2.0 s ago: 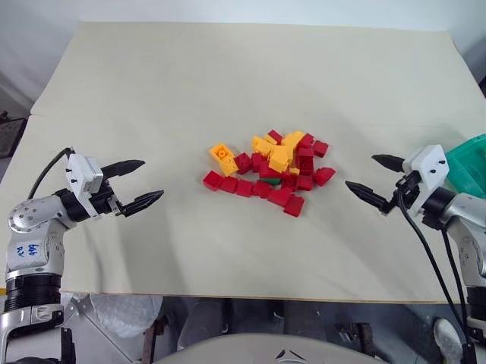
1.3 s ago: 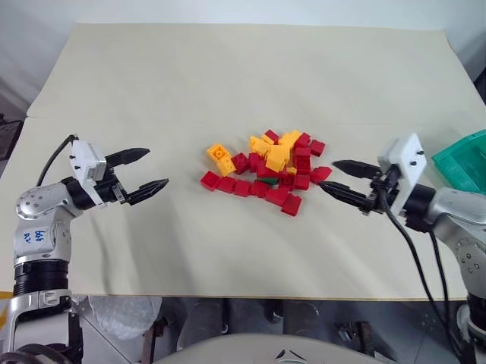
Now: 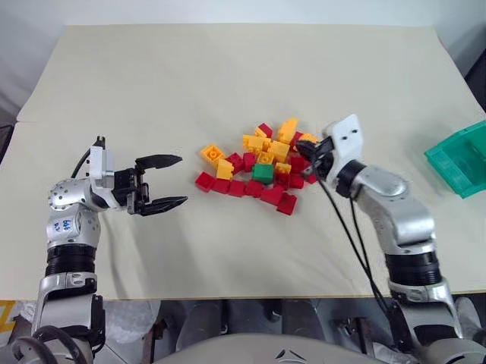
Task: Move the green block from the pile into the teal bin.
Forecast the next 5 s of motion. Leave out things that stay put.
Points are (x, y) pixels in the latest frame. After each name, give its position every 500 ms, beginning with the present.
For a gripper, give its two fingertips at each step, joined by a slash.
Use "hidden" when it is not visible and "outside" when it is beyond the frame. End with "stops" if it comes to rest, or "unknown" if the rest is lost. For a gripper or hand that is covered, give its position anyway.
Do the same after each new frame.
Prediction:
left gripper: (182, 158)/(188, 198) (184, 154)/(190, 192) (185, 154)/(192, 193) (185, 156)/(192, 195) (185, 157)/(193, 196) (186, 157)/(195, 196) (187, 156)/(195, 195) (185, 154)/(196, 193) stops
right gripper: (295, 143)/(296, 148) (342, 162)/(330, 181) (308, 151)/(292, 183) (268, 157)/(257, 189) (260, 163)/(251, 197) (260, 158)/(251, 192) (263, 160)/(253, 194) (262, 163)/(253, 197) (262, 162)/(254, 195) (261, 160)/(254, 189) (259, 158)/(254, 182)

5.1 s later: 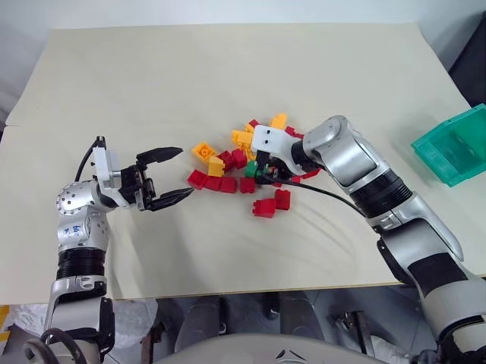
green block: (260, 171) (256, 171) (250, 171) (249, 165) (298, 149) (377, 144) (456, 139) (469, 141) (453, 152) hidden (450, 151)
green block: (251, 169) (246, 170) (241, 170) (231, 169) (234, 169) (236, 169) (239, 168) (240, 168) (238, 168) (241, 169) (236, 169)
left gripper: (183, 149)/(194, 189) (183, 149)/(194, 188) (183, 149)/(195, 188) (186, 149)/(197, 189) (199, 149)/(208, 190) (220, 140)/(228, 182) (241, 131)/(248, 174) (242, 131)/(248, 173) (232, 130)/(240, 172) (198, 136)/(208, 174) (181, 143)/(193, 181)
right gripper: (259, 158)/(254, 181) (254, 159)/(248, 180) (249, 161)/(243, 179) (246, 156)/(239, 173) (291, 142)/(283, 159) (366, 138)/(358, 152) (441, 133)/(433, 144) (459, 128)/(450, 143) (430, 124)/(418, 147) (283, 138)/(269, 170) (247, 149)/(235, 179)

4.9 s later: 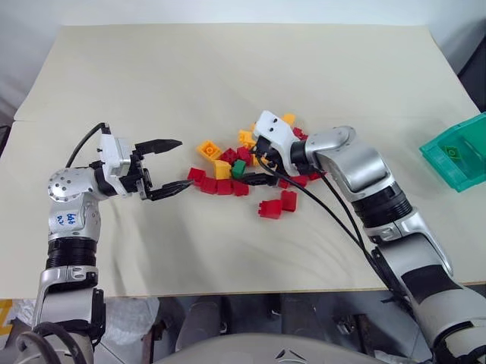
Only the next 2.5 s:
green block: (238, 169) (235, 170) (233, 171) (238, 168) (376, 120) hidden
left gripper: (183, 143)/(194, 180) (182, 142)/(194, 181) (184, 141)/(196, 180) (187, 138)/(200, 177) (247, 137)/(254, 180) (265, 133)/(274, 169)
right gripper: (249, 149)/(238, 179) (241, 152)/(229, 177) (234, 157)/(223, 175) (233, 156)/(223, 170) (364, 111)/(352, 126) (480, 127)/(471, 142)

